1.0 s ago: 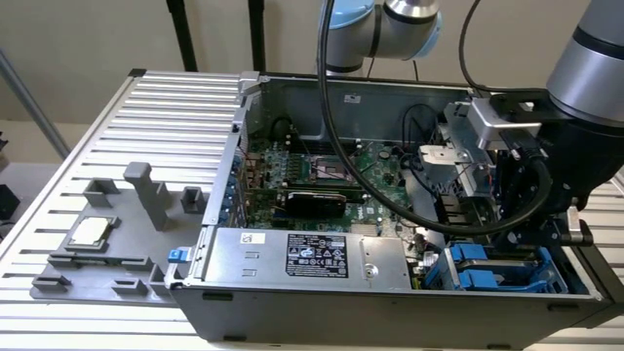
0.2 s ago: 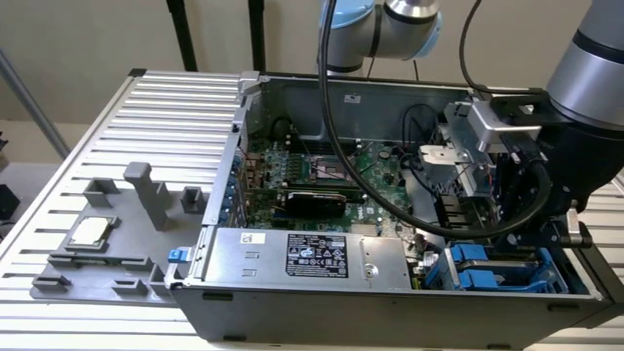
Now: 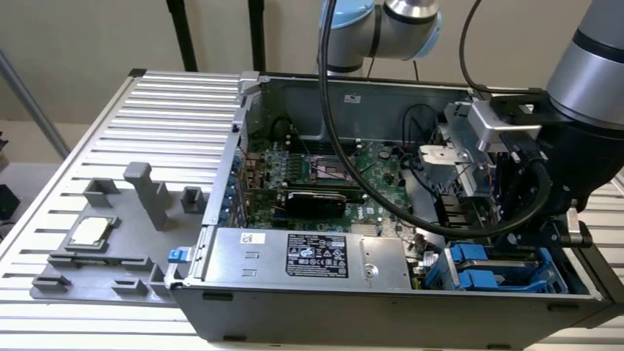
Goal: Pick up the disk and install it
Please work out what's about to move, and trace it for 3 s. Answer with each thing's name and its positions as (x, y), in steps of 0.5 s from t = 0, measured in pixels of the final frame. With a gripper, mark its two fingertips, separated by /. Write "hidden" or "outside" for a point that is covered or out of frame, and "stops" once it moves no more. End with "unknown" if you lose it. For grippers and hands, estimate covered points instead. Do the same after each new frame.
gripper: (508, 241)/(508, 241) (508, 241)/(508, 241) (507, 242)/(507, 242) (506, 244)/(506, 244) (496, 208)/(529, 268) (499, 201)/(533, 262) (492, 197)/(525, 258)

